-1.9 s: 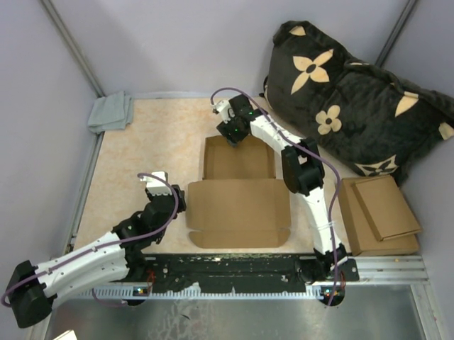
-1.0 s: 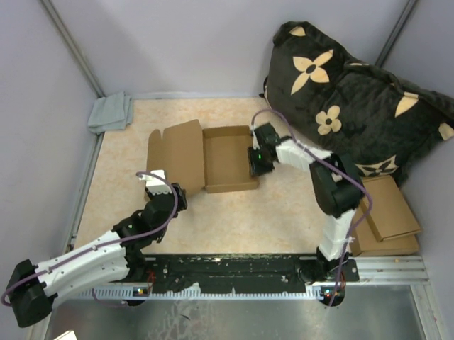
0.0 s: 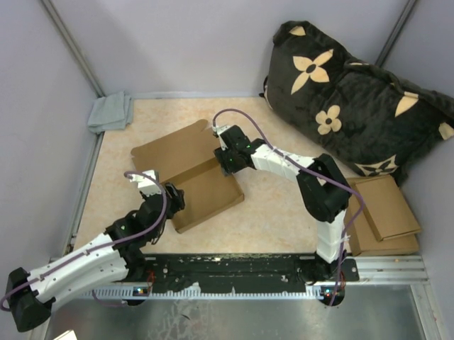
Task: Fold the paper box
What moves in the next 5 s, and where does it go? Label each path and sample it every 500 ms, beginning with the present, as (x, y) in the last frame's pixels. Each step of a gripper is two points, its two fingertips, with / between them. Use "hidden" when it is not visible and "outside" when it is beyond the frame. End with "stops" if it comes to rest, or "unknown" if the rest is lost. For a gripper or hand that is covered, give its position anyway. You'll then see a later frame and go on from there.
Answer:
brown cardboard box: (188, 176) (197, 178) (206, 183) (212, 186) (212, 186) (211, 186) (210, 186) (210, 186) (209, 186) (210, 187) (222, 191)
robot's left gripper: (168, 193)/(182, 190) (172, 193)/(187, 190) (175, 181)/(193, 177) (171, 179)/(187, 172) (172, 184)/(188, 177) (166, 184)/(182, 178) (162, 185)/(179, 178) (161, 185)/(178, 178) (159, 185)/(176, 178) (158, 185)/(175, 177) (160, 180)/(178, 174)
robot's right gripper: (224, 172)/(234, 167) (241, 186)/(242, 185) (247, 189)/(256, 187) (258, 165)/(276, 165) (258, 159)/(276, 161) (248, 153)/(264, 156) (236, 145)/(246, 147) (231, 146)/(239, 147) (236, 147)/(247, 147) (231, 149)/(234, 149) (249, 154)/(249, 154)

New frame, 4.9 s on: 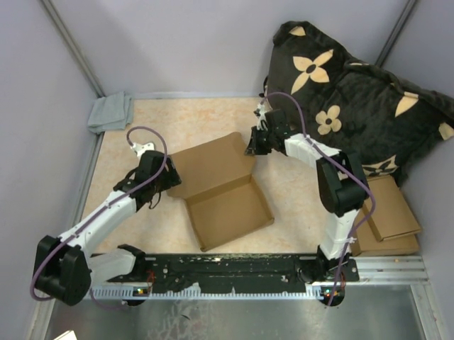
brown cardboard box: (221, 191) (229, 192) (232, 194) (234, 195) (231, 194) (229, 189) (227, 179) (227, 155) (223, 158) stops
robot's left gripper: (159, 182)/(177, 176) (167, 178)/(184, 173) (176, 170)/(191, 165) (185, 165)/(192, 164) (192, 161)/(192, 161) (192, 149)/(192, 149) (188, 145)/(188, 145) (188, 121)/(192, 122) (181, 131)/(189, 132) (177, 135)/(183, 136) (182, 138)/(182, 138)
robot's right gripper: (246, 153)/(246, 153) (263, 158)/(263, 158) (264, 161)/(264, 161) (264, 160)/(264, 160) (262, 164)/(265, 164) (263, 158)/(267, 157) (266, 152)/(266, 152) (264, 124)/(265, 124) (259, 133)/(260, 133) (258, 136)/(259, 136) (255, 133)/(263, 129)

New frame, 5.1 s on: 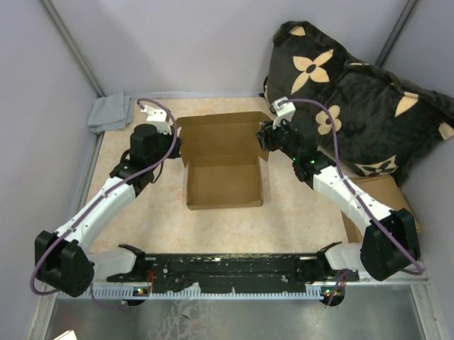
brown cardboard box: (223, 160) (224, 161) (225, 160) (228, 152) (227, 159) (226, 168) (227, 169) (228, 171) (227, 170) (223, 167) (223, 167)
robot's left gripper: (181, 140)/(181, 140) (183, 143)/(183, 143) (185, 142)/(185, 142) (189, 136)/(189, 136) (189, 138)/(189, 138) (189, 166)/(194, 166) (186, 186)/(192, 186) (181, 180)/(193, 179) (186, 177)/(198, 176) (184, 165)/(196, 163) (173, 181)/(190, 179)
robot's right gripper: (256, 133)/(265, 130) (260, 146)/(261, 146) (261, 145)/(261, 145) (263, 133)/(263, 133) (259, 143)/(259, 143) (251, 167)/(262, 164) (258, 193)/(269, 189) (258, 178)/(276, 177) (254, 175)/(263, 176) (251, 163)/(262, 163) (254, 171)/(275, 171)

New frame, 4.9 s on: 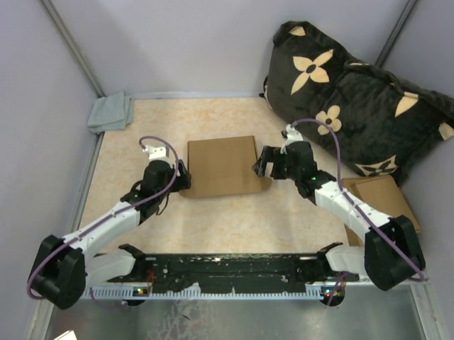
robot's left gripper: (172, 177)/(190, 174) (181, 184)/(198, 182) (182, 188)/(199, 187) (181, 192)/(198, 191) (185, 194)/(200, 194) (187, 195)/(201, 195) (187, 193)/(201, 193) stops
robot's right gripper: (254, 166)/(274, 167) (248, 180)/(267, 179) (246, 185)/(264, 182) (245, 185)/(263, 183) (246, 188)/(260, 186) (246, 189)/(260, 187) stops

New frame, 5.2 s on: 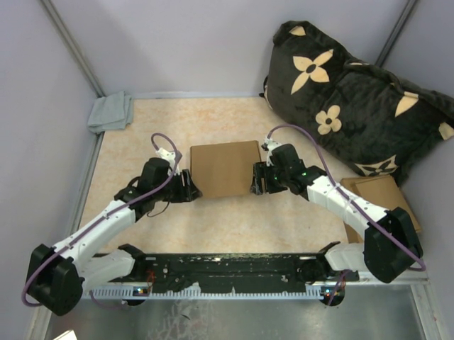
robot's left gripper: (191, 194)/(202, 194) (192, 194)/(202, 193) (193, 196)/(202, 195) (193, 200)/(202, 200) (194, 202)/(198, 202) (192, 165)/(195, 165) (211, 159)/(211, 159) (217, 162)/(217, 162) (216, 166)/(216, 166) (230, 156)/(231, 156) (244, 165)/(244, 165)
robot's right gripper: (251, 189)/(266, 187) (252, 190)/(265, 187) (254, 190)/(266, 187) (257, 192)/(266, 191) (260, 194)/(267, 193) (249, 183)/(249, 183) (215, 201)/(215, 201) (207, 191)/(207, 191) (217, 186)/(217, 186) (252, 205)/(252, 205) (257, 197)/(257, 197)

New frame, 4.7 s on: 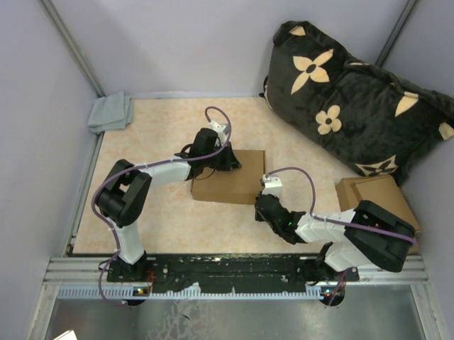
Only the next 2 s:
robot's left gripper: (240, 165)/(240, 165) (245, 166)/(245, 166) (244, 166)/(244, 166) (201, 155)/(220, 158) (177, 172)/(200, 173)
robot's right gripper: (256, 204)/(256, 204) (256, 187)/(256, 187) (247, 189)/(247, 189) (253, 173)/(277, 172) (262, 177)/(288, 176)

